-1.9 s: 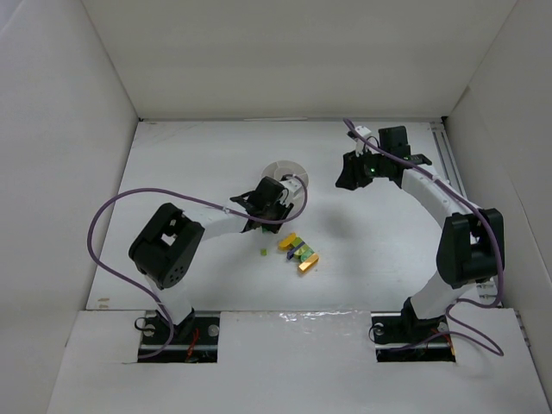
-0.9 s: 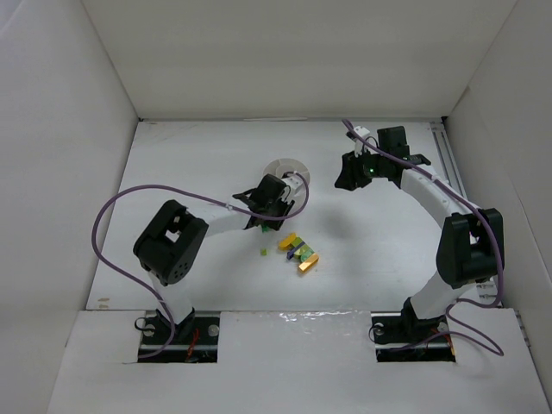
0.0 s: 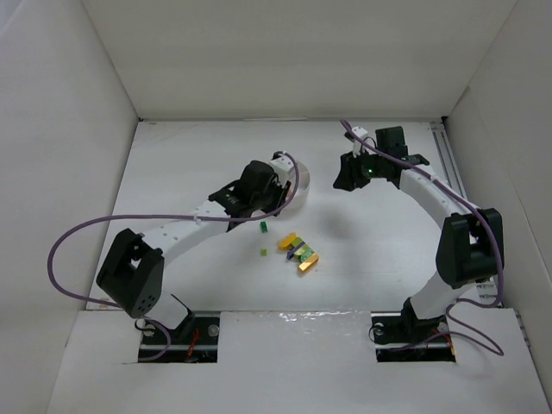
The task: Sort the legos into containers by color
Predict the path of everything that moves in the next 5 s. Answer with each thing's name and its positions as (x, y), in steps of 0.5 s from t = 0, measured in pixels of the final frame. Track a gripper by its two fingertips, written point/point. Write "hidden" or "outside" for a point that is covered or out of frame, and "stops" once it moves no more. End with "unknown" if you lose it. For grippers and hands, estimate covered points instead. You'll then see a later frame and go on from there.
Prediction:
robot's left gripper: (278, 199)/(284, 203) (278, 185)/(284, 188) (275, 184)/(283, 187) (264, 171)/(275, 176) (209, 189)/(234, 195) (203, 193)/(229, 201) (211, 198)/(236, 211) (202, 192)/(232, 204) stops
robot's right gripper: (333, 185)/(340, 181) (333, 183)/(340, 179) (333, 183)/(340, 179) (327, 198)/(333, 191) (288, 243)/(292, 233) (289, 249)/(295, 241) (292, 246)/(291, 230) (289, 243)/(285, 231) (290, 248)/(285, 236) (287, 250)/(281, 239) (287, 251)/(284, 244)

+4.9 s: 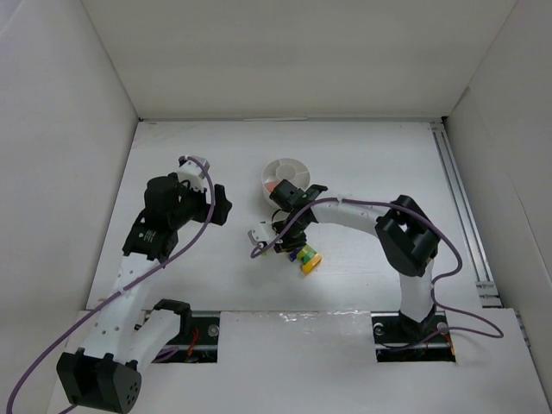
rounded yellow lego: (289, 244) (288, 243) (284, 212) hidden hidden hidden hidden hidden hidden hidden hidden
lime and purple lego stack: (299, 250) (295, 249) (289, 224) (283, 216) (278, 217) (273, 218) (270, 218) (267, 218) stops
large green lego: (308, 256) (303, 257) (292, 233) (285, 227) (278, 228) (272, 228) (268, 228) (265, 229) stops
long yellow lego: (311, 264) (305, 266) (291, 243) (280, 234) (274, 236) (269, 236) (265, 235) (262, 237) (259, 237) (260, 242) (259, 241)
robot's left gripper: (201, 194)/(231, 204) (202, 198)/(232, 204) (216, 205)/(242, 213) (240, 215)/(258, 221) (247, 213)/(264, 218) (251, 213)/(267, 217) (255, 217)/(267, 220) (257, 217)/(267, 220) (260, 219)/(266, 220) (259, 225)/(264, 226) (256, 222)/(261, 223)
robot's right gripper: (288, 251)/(283, 244) (285, 248)/(282, 242) (279, 216)/(281, 209) (276, 203)/(279, 195) (270, 203)/(273, 196) (263, 204)/(266, 196) (260, 203)/(263, 195) (256, 205)/(258, 197) (253, 205)/(256, 197) (254, 194)/(257, 186) (288, 164)/(295, 159)

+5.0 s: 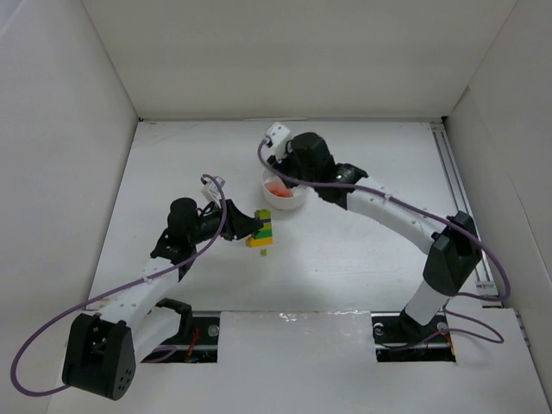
rounded yellow lego: hidden hidden hidden (328, 153) (325, 167) (317, 180) (309, 181) (302, 180) (301, 183) (300, 187) hidden
lime and purple lego stack: (263, 217) (261, 217) (259, 216) (257, 214) (252, 201) (245, 193) (244, 192) (242, 191) (243, 191) (244, 183) (245, 166)
large green lego: (263, 233) (261, 232) (259, 232) (257, 229) (253, 217) (247, 208) (246, 208) (245, 207) (245, 206) (247, 198) (249, 181)
long yellow lego: (260, 241) (258, 241) (256, 240) (254, 238) (251, 225) (244, 216) (243, 216) (242, 215) (243, 214) (246, 206) (249, 191)
robot's left gripper: (257, 222)/(261, 223) (252, 220)/(257, 220) (252, 219)/(257, 219) (251, 221)/(256, 222) (248, 208)/(253, 208) (239, 199)/(245, 198) (239, 199)/(245, 198) (237, 198)/(243, 197) (237, 198)/(243, 197) (239, 192)/(244, 190) (241, 172)/(243, 171)
robot's right gripper: (277, 171)/(283, 165) (307, 165)/(313, 164) (303, 163)/(307, 164) (332, 140)/(337, 141) (324, 157)/(328, 161) (321, 169)/(326, 175) (308, 171)/(313, 176) (303, 172)/(307, 178) (298, 167)/(308, 179) (283, 161)/(293, 162) (274, 191)/(278, 192)

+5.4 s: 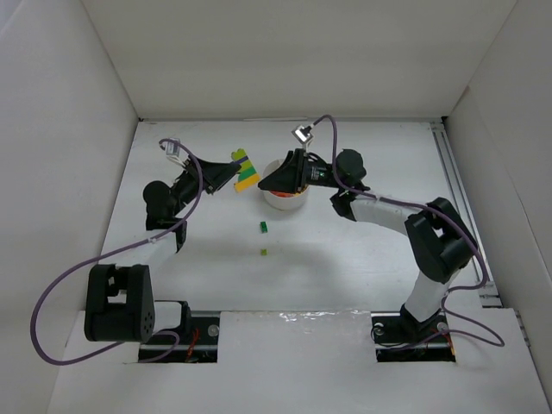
lime and purple lego stack: (241, 159) (244, 161) (248, 164) (248, 166) (247, 169) (238, 194) (231, 226) (234, 237) stops
large green lego: (247, 173) (249, 176) (252, 179) (258, 187) (266, 199) (288, 197) (304, 200) (294, 217) (276, 223) (268, 219) (264, 217)
long yellow lego: (247, 182) (248, 185) (250, 189) (256, 197) (263, 208) (286, 206) (303, 210) (295, 226) (277, 232) (269, 229) (266, 227)
robot's left gripper: (238, 166)/(239, 164) (240, 168)/(240, 166) (245, 171)/(246, 169) (246, 171)/(246, 170) (243, 170)/(243, 169) (231, 193)/(238, 197) (220, 229)/(226, 234) (231, 196)/(242, 214) (255, 200)/(256, 222) (264, 204)/(265, 224) (265, 202)/(267, 217)
robot's right gripper: (260, 184)/(258, 183) (264, 187)/(263, 186) (260, 184)/(259, 182) (256, 188)/(255, 186) (258, 209)/(257, 207) (304, 190)/(305, 188) (309, 207)/(311, 202) (296, 226)/(297, 218) (280, 226)/(280, 217) (269, 223)/(269, 213) (268, 223)/(268, 213)

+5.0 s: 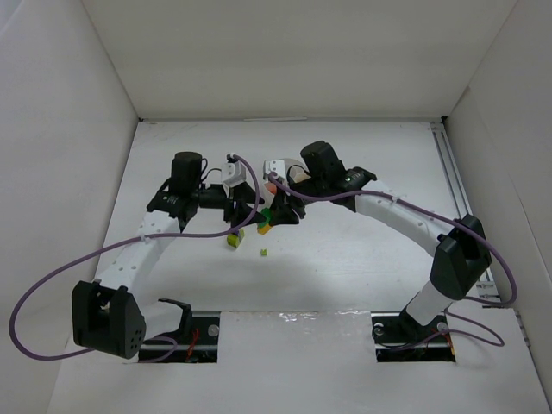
large green lego: (264, 216) (264, 216) (264, 216) (265, 215) (257, 204) (249, 194) (245, 189) stops
long yellow lego: (266, 227) (265, 227) (265, 227) (265, 226) (284, 223) (299, 199) (301, 180) (300, 178) (300, 181) stops
robot's left gripper: (265, 202)/(267, 217) (265, 204)/(266, 220) (265, 210)/(266, 219) (265, 210)/(266, 218) (255, 196)/(257, 205) (248, 192)/(252, 199) (243, 183)/(248, 191) stops
robot's right gripper: (268, 223)/(268, 213) (268, 222)/(268, 212) (268, 222)/(268, 212) (271, 222)/(270, 212) (291, 226)/(292, 217) (300, 192)/(305, 187) (302, 173)/(310, 170) (302, 174)/(310, 170) (299, 181)/(307, 176) (300, 182)/(309, 176) (285, 164)/(303, 153)

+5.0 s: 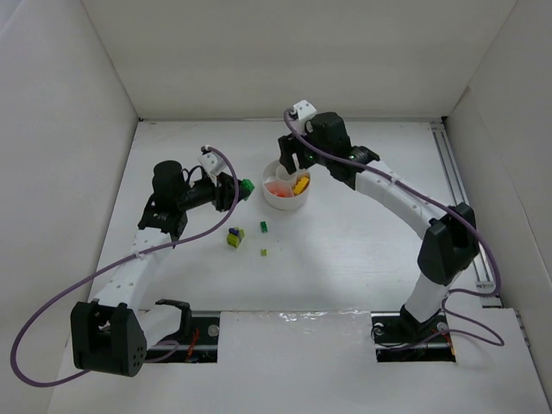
small orange-red lego: (279, 192) (279, 192) (279, 192) (279, 192) (279, 192) (279, 192) (279, 193) (285, 194) (296, 191) hidden hidden
robot's right gripper: (281, 160)/(301, 148) (266, 159)/(290, 145) (265, 161)/(286, 141) (264, 165)/(280, 141) (265, 165)/(279, 141) (266, 169)/(278, 145) (267, 173)/(278, 148) (268, 180)/(276, 155) (275, 190)/(281, 164) (280, 187)/(286, 161) (280, 187)/(287, 161)

